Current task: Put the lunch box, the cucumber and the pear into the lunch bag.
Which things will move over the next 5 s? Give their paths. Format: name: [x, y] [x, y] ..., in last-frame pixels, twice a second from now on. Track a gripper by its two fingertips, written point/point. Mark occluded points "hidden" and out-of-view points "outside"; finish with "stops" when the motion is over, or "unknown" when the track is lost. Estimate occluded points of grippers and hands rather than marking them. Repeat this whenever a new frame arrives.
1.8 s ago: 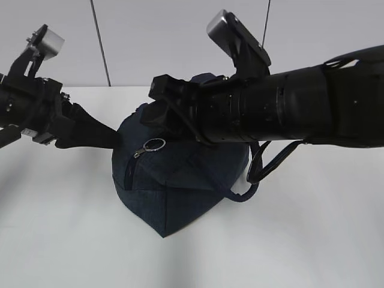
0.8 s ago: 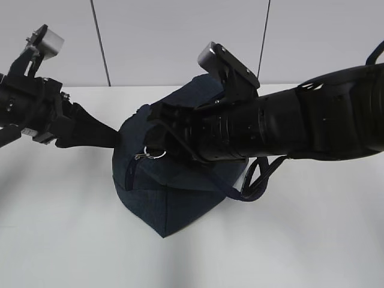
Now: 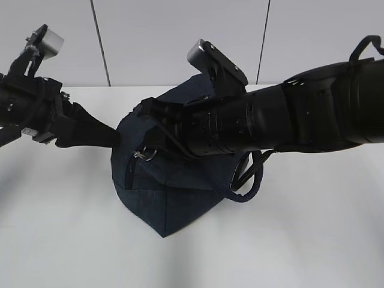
robot's left gripper: [111, 138]/[118, 141] [111, 138]/[118, 142] [110, 139]/[117, 143] [114, 136]/[120, 139] [136, 141]/[139, 143] [138, 142]/[138, 142] [137, 145]/[137, 145] [137, 146]/[137, 147] [137, 147]/[137, 147] [135, 143]/[135, 143] [124, 151]/[132, 156]
robot's right gripper: [147, 140]/[148, 140] [145, 136]/[145, 136] [156, 116]/[156, 116] [161, 112]/[161, 112] [160, 113]/[160, 113] [167, 106]/[167, 106] [181, 79]/[181, 79] [230, 49]/[230, 49] [240, 90]/[240, 90] [237, 107]/[237, 107] [229, 94]/[245, 103]

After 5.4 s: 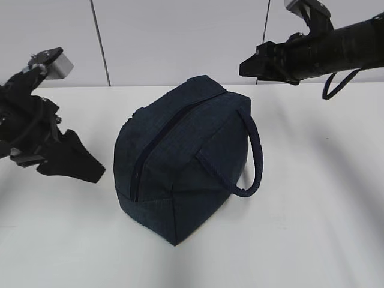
robot's left gripper: [89, 169]/[100, 175] [11, 150]/[29, 155] outside outside outside stops
robot's right gripper: [241, 71]/[256, 75] [308, 160]/[330, 160] outside outside outside stops

